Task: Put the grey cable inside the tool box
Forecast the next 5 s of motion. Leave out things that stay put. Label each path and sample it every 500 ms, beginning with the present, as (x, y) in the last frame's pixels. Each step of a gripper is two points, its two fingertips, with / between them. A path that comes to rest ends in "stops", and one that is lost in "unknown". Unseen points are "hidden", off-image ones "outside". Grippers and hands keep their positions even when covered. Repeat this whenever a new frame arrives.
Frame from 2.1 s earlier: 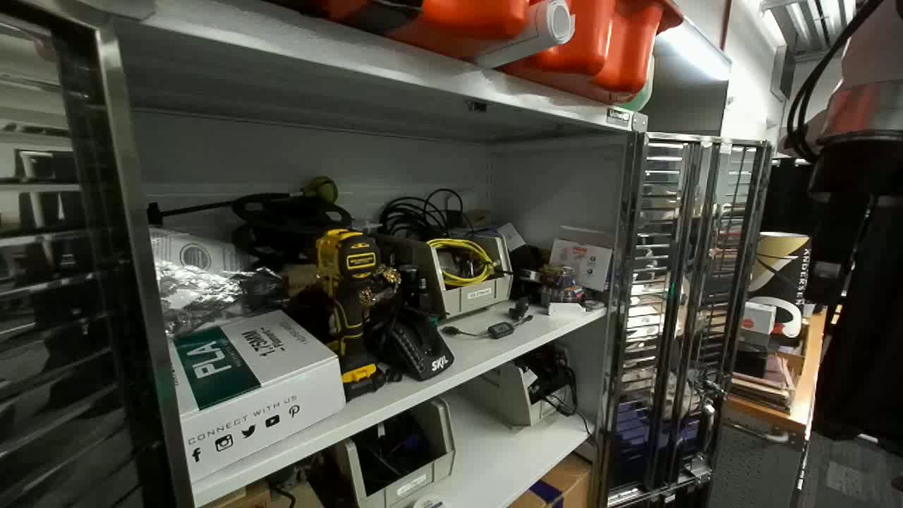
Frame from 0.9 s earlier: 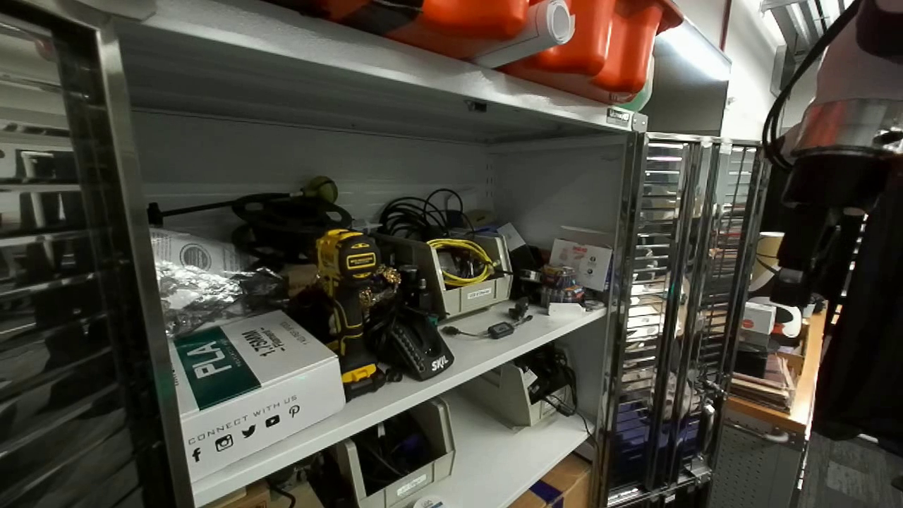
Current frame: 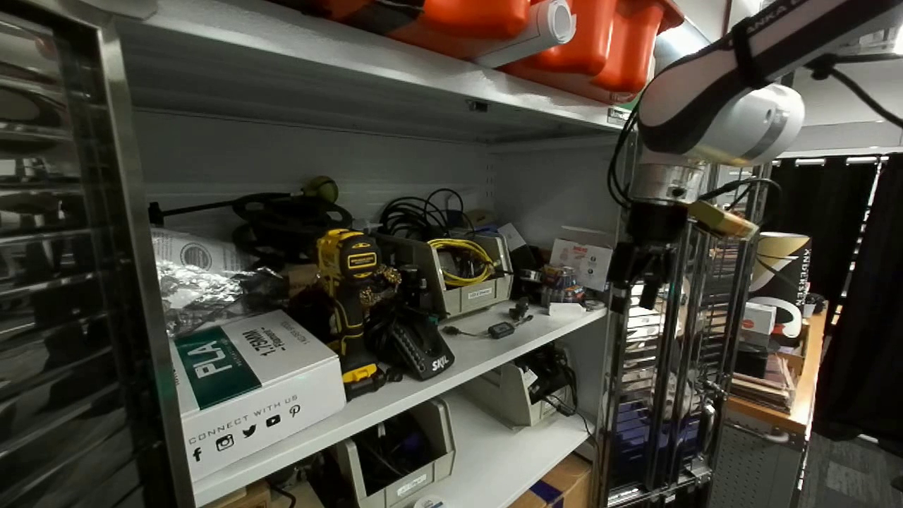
gripper: (647, 309)/(621, 314) (585, 305)/(554, 309) (561, 303)/(531, 308) (563, 307)/(533, 311) (537, 313)/(501, 317) (506, 317)/(467, 322) (510, 306)/(471, 312) (519, 309)/(478, 316) (521, 320)/(478, 324) (520, 326)/(476, 326) (534, 330)/(490, 330)

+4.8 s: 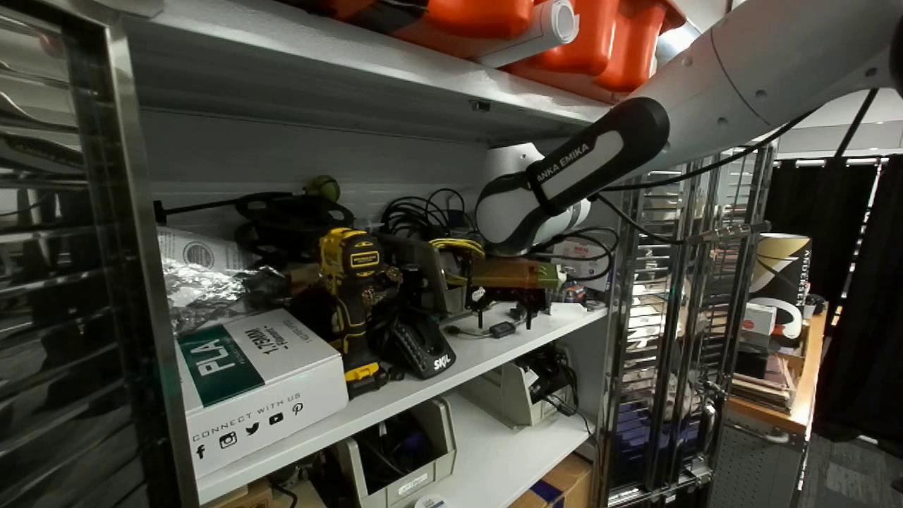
grey cable with adapter: (494, 330) (496, 330) (499, 332) (501, 333) (504, 337) (505, 330) (501, 304) (497, 279) (498, 230) (481, 243) (463, 249)
gripper: (527, 327)/(484, 326) (538, 332)/(494, 331) (524, 331)/(503, 331) (520, 331)/(504, 331) (521, 334)/(505, 334) (530, 338)/(513, 340) (535, 312)/(519, 315) (515, 268)/(500, 271) (512, 217)/(497, 219) (494, 230)/(480, 233) (464, 235)/(451, 238)

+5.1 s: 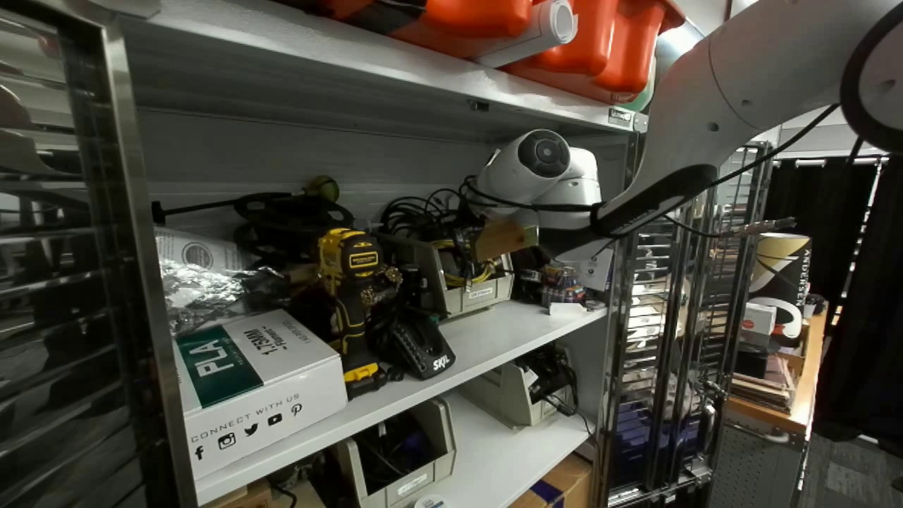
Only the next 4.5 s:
grey cable with adapter: (459, 247) (447, 216) (446, 234) (446, 253) (451, 258) stops
gripper: (459, 227)/(446, 231) (453, 207)/(440, 211) (447, 243)/(434, 248) (457, 239)/(429, 251) (462, 234)/(431, 246) (472, 233)/(439, 245) (508, 251)/(471, 264) (503, 346)/(462, 358) (566, 349)/(525, 355) (615, 325)/(576, 328)

